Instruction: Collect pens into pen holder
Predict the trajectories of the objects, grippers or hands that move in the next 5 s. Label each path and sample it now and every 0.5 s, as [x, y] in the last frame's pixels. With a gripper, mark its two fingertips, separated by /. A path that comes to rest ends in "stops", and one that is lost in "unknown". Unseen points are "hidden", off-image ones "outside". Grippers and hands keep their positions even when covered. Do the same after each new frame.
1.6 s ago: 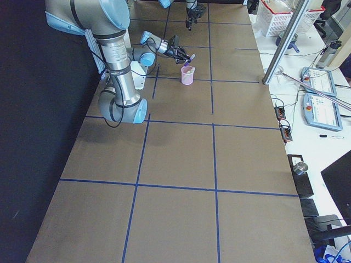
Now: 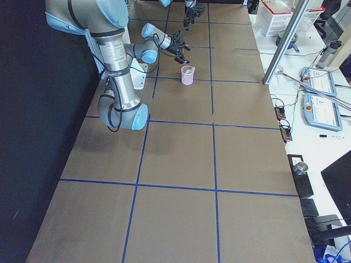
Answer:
robot's left gripper: [193, 26]/[187, 32] [195, 18]/[190, 24] [198, 9]/[192, 15] [198, 1]/[193, 7] outside/[191, 1] outside/[186, 0] outside outside outside outside outside
robot's right gripper: [190, 51]/[190, 63] [192, 68]/[192, 79] [193, 91]/[195, 103] [188, 128]/[192, 143] [182, 158]/[184, 176] [179, 161]/[180, 180] [179, 162]/[180, 181] [178, 163]/[179, 182] stops

